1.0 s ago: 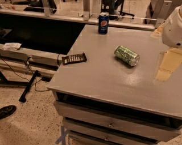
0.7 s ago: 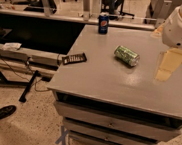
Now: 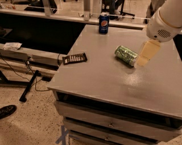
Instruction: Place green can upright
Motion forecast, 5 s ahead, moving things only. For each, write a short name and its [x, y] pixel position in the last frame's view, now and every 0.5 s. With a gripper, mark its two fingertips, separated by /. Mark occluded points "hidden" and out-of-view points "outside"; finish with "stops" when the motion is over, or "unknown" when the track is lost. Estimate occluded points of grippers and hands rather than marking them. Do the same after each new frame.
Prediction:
green can: [127, 56] [127, 56] [127, 56] [127, 55] [126, 52] [125, 49] [127, 46] [131, 43] [137, 44] [142, 46] [144, 48]
robot gripper: [138, 66]/[144, 29] [122, 60]/[134, 35] [116, 60]/[129, 39] [113, 59]/[125, 42] [114, 55]/[124, 41] [115, 51]/[122, 41] [118, 47]/[125, 38] [122, 43]/[128, 34] [130, 42]/[136, 34] [137, 44]/[142, 36] [139, 48]/[146, 38]

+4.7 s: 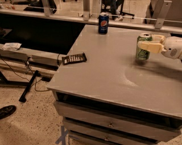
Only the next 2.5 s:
green can: [144, 47] [144, 49] [145, 52] [146, 53] stops
robot gripper: [139, 44]/[145, 36] [139, 49]/[146, 39] [139, 54]/[148, 41] [143, 58]/[153, 43] [153, 62]/[164, 42] [159, 64]/[172, 42]

